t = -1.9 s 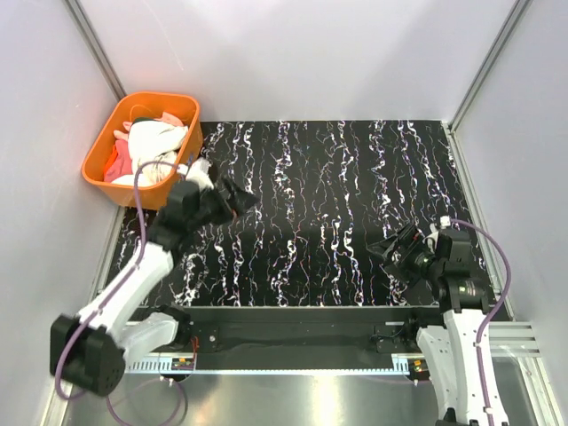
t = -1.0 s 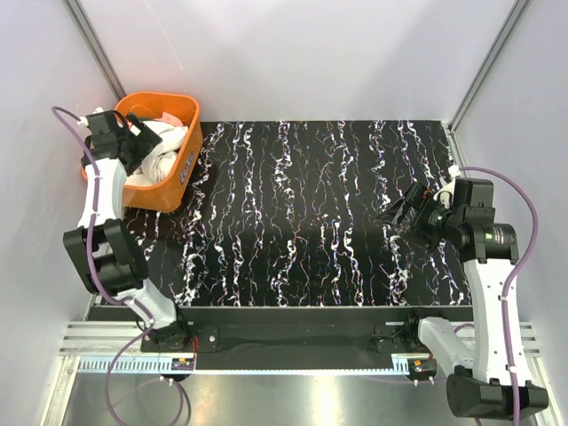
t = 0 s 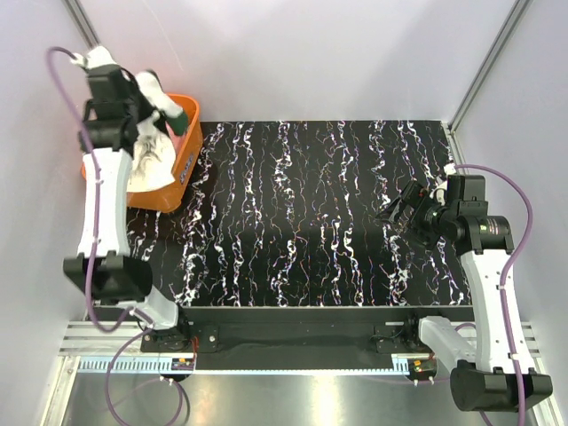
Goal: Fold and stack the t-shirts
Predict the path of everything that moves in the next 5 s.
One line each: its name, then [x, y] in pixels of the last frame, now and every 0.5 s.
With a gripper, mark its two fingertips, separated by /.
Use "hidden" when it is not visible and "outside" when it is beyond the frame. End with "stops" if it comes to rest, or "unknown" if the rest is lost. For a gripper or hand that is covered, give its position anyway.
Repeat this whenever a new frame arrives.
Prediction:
cream Charlie Brown t-shirt with green sleeves: [149, 138] [239, 197] [282, 244] [275, 249] [269, 255] [272, 255] [272, 255] [291, 221] [305, 230] [315, 265] [315, 265]
robot's left gripper: [143, 103]/[145, 102] [226, 133]/[228, 132] [226, 221]/[258, 222] [216, 234]/[245, 232] [221, 244]/[251, 244] [243, 227]/[270, 232] [260, 235]/[261, 235] [269, 178]/[269, 178] [218, 183]/[246, 181] [258, 235]/[280, 241] [278, 251]/[299, 260]
robot's right gripper: [378, 217]/[401, 234] [379, 221]/[403, 240] [364, 231]/[388, 246] [300, 254]/[324, 254] [287, 265]/[308, 261] [305, 236]/[321, 235] [305, 235]/[311, 235] [351, 195]/[351, 195] [372, 243]/[381, 245] [359, 255]/[371, 256] [346, 269]/[364, 272]

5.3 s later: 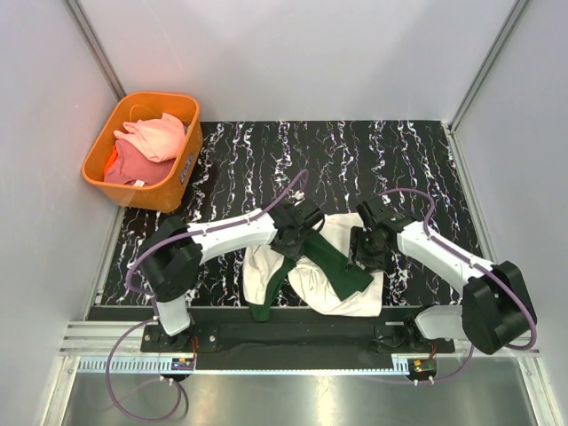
cream Charlie Brown t-shirt with green sleeves: [315, 265] [317, 264] [322, 233] [327, 201] [352, 223] [397, 229] [402, 229] [405, 235] [404, 222] [420, 207] [396, 221]
robot's left gripper: [284, 252]/[290, 255] [277, 243]/[277, 243] [255, 199]/[256, 200] [249, 162]/[251, 163] [258, 183]/[258, 183] [285, 211]/[308, 230] [319, 255]/[336, 265] [345, 273]/[349, 274] [361, 201]/[361, 201] [371, 192]/[371, 192] [273, 200]/[273, 200]
robot's right gripper: [348, 268]/[363, 272] [358, 273]/[358, 273] [390, 194]/[390, 194] [453, 155]/[453, 155] [455, 142]/[455, 142] [484, 115]/[484, 115] [485, 137]/[485, 137] [486, 150]/[486, 150] [543, 133]/[543, 133] outside [472, 32]/[472, 32]

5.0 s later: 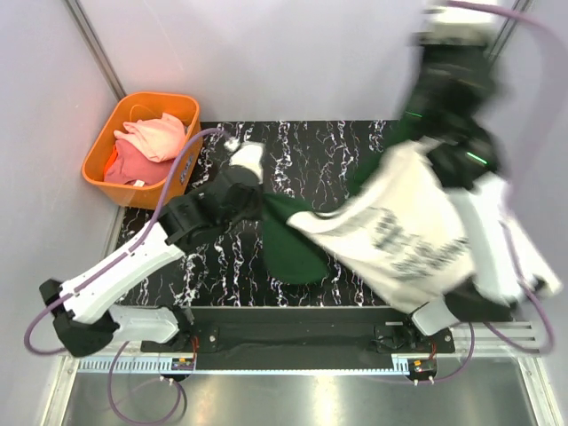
cream Charlie Brown t-shirt with green sleeves: [395, 222] [296, 229] [294, 231] [292, 232] [292, 232] [292, 232] [292, 232] [293, 231] [295, 222] [299, 197] [300, 191]
robot's left gripper: [263, 200]/[263, 200] [215, 227]/[220, 227] [201, 214]/[228, 213] [230, 185]/[255, 187] [219, 185]/[239, 187] [220, 179]/[241, 178] [225, 175]/[241, 173] [240, 168]/[241, 168] [237, 151]/[238, 151] [216, 116]/[217, 116] [165, 107]/[167, 107]
robot's right gripper: [443, 34]/[443, 34] [316, 138]/[323, 135] [339, 204]/[361, 204] [373, 225]/[391, 234] [368, 235]/[385, 243] [371, 241]/[388, 249] [376, 239]/[388, 245] [384, 234]/[385, 235] [395, 228]/[395, 228] [436, 176]/[436, 176] [493, 172]/[493, 172]

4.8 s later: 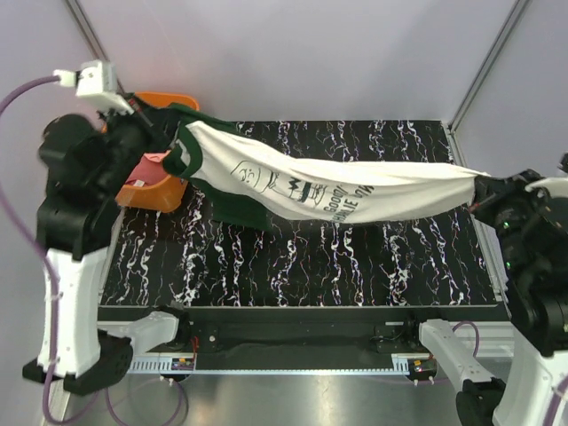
cream Charlie Brown t-shirt with green sleeves: [302, 180] [300, 206] [312, 207] [313, 199] stops
robot's left gripper: [179, 107]/[180, 107] [198, 87]/[199, 87] [240, 138]/[241, 138] [224, 140]/[244, 134] [210, 188]/[234, 183] [198, 256]/[223, 244] [216, 271]/[235, 255] [232, 272]/[243, 261] [219, 265]/[239, 248] [213, 280]/[234, 267] [229, 284]/[245, 270]
robot's right gripper: [480, 175]/[480, 175] [474, 146]/[474, 146] [419, 141]/[419, 141] [409, 138]/[425, 141] [382, 204]/[405, 214] [312, 255]/[330, 264] [297, 257]/[313, 265] stops

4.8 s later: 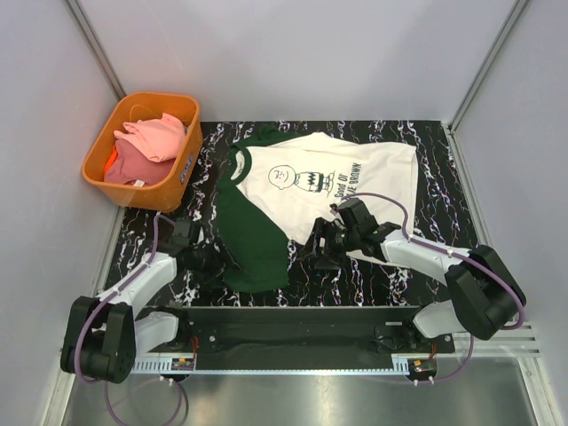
robot's left gripper: [226, 285]/[244, 270] [235, 286]/[248, 274] [217, 271]/[236, 257] [219, 289]/[225, 284] [218, 299]/[228, 291] [223, 298]/[229, 293] [227, 287]/[227, 287] [232, 237]/[232, 237] [235, 219]/[235, 219] stops
robot's right gripper: [298, 258]/[315, 266] [300, 259]/[316, 268] [300, 259]/[316, 267] [300, 259]/[316, 267] [315, 258]/[333, 267] [345, 251]/[365, 262] [378, 247]/[395, 261] [407, 251]/[418, 264] [401, 260]/[406, 268] [399, 264]/[406, 273] [400, 265]/[406, 272]

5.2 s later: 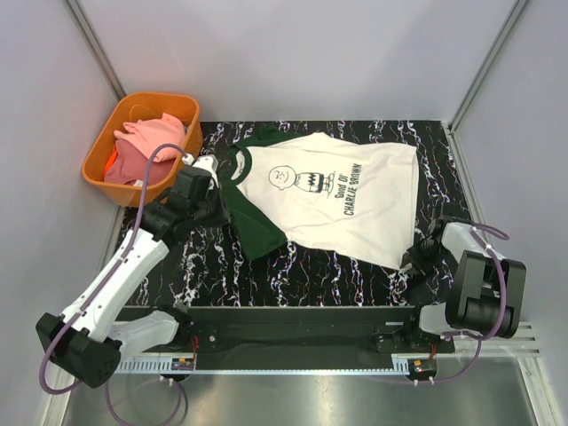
cream Charlie Brown t-shirt with green sleeves: [319, 194] [320, 184] [314, 157] [300, 155] [280, 206] [327, 233] [326, 216] [326, 217] [327, 223] [328, 226] [328, 228]
robot's left gripper: [230, 214]/[230, 214] [220, 193]/[220, 193] [192, 87]/[192, 87] [102, 34]/[102, 34] [45, 2]/[45, 2] [250, 74]/[250, 74] [257, 98]/[257, 98] [255, 116]/[255, 116] [246, 150]/[246, 150] [244, 179]/[244, 179] [243, 191]/[243, 191]
robot's right gripper: [402, 268]/[405, 272] [411, 243]/[411, 243] [452, 148]/[452, 148] [519, 100]/[519, 100] [520, 115]/[520, 115] [447, 152]/[447, 152] [428, 166]/[428, 166] [426, 164]/[426, 164] [425, 172]/[425, 172] [431, 175]/[431, 175] [429, 181]/[429, 181]

